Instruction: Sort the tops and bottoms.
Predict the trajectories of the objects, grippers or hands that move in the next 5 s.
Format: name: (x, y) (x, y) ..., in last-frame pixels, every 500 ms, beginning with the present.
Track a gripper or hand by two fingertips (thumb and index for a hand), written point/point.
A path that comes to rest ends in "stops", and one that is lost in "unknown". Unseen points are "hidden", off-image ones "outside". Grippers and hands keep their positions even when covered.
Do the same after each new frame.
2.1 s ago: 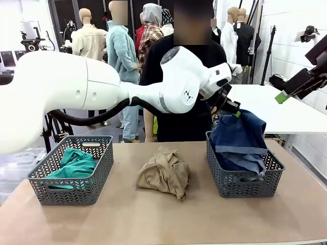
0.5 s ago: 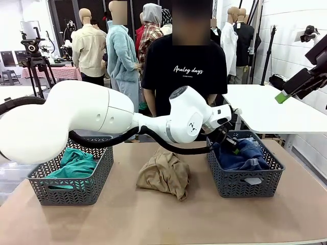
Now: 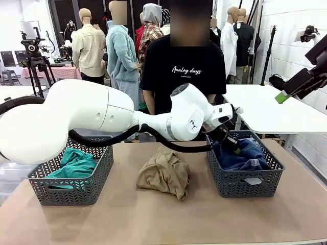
robot's left gripper: (240, 153)/(238, 152) (241, 139)/(231, 136) (242, 132)/(225, 126) (242, 132)/(225, 127) (242, 132)/(225, 127) (240, 131)/(224, 125) (210, 121)/(196, 111) (193, 115)/(178, 103) (189, 113)/(174, 101) (138, 92)/(121, 80) (136, 99)/(120, 86)

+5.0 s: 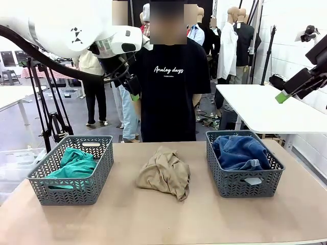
beige garment: (165, 174) (165, 174) (165, 174) (165, 174) (165, 174) (165, 174) (165, 174) (165, 175) (166, 175) (166, 174) (163, 151)
robot's right gripper: (299, 97)/(279, 100) (284, 95)/(267, 99) (231, 112)/(221, 115) (217, 120)/(207, 124) (215, 121)/(205, 125) (180, 142)/(171, 150) (169, 155)/(161, 164) (166, 168)/(160, 177) (167, 170)/(162, 177) (165, 172)/(164, 174) (166, 140)/(165, 141)

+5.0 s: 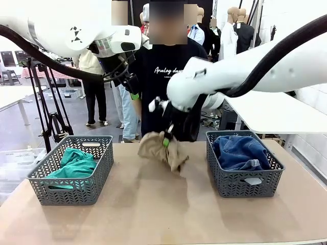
beige garment: (163, 151) (166, 132) (163, 135) (163, 135) (163, 135) (163, 135) (163, 135) (163, 135) (163, 135) (163, 135) (159, 133)
human hand on the left: outside outside outside outside outside (119, 111)/(117, 117) (86, 100)/(82, 108) (85, 107)/(81, 117) (88, 106)/(84, 116) (90, 104)/(86, 114) (91, 104)/(87, 115)
robot's left gripper: (135, 98)/(119, 85) (135, 98)/(119, 85) (135, 98)/(119, 85) (135, 98)/(119, 85) (135, 98)/(119, 85) (135, 98)/(119, 85) (135, 98)/(119, 85) (135, 98)/(119, 85) (134, 98)/(118, 85) (96, 97)/(77, 84) (69, 86)/(47, 72)
robot's right gripper: (166, 140)/(165, 141) (172, 118)/(171, 119) (170, 121)/(168, 123) stops

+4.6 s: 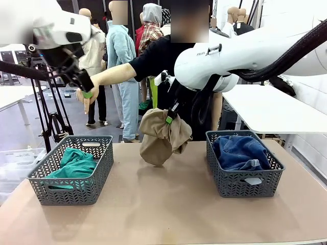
beige garment: (163, 135) (158, 132) (153, 129) (116, 120) (90, 124) (80, 140) (71, 156) (73, 158) (75, 160) stops
human hand on the left: (90, 104)/(86, 114) (91, 104)/(87, 115) (92, 104)/(88, 115) (88, 102)/(84, 113) (75, 97)/(70, 106) (116, 117)/(112, 124) (157, 138)/(154, 142) (156, 140)/(153, 145) (155, 143)/(152, 148) stops
robot's left gripper: (88, 96)/(69, 83) (65, 83)/(42, 69) stops
robot's right gripper: (170, 120)/(168, 122) (170, 120)/(168, 122) (160, 116)/(158, 117) (122, 102)/(121, 103) (94, 109)/(93, 111) (79, 129)/(78, 131) (74, 145)/(74, 147) (88, 157)/(87, 159) (87, 153)/(87, 156) (91, 139)/(88, 145) (98, 130)/(93, 136)

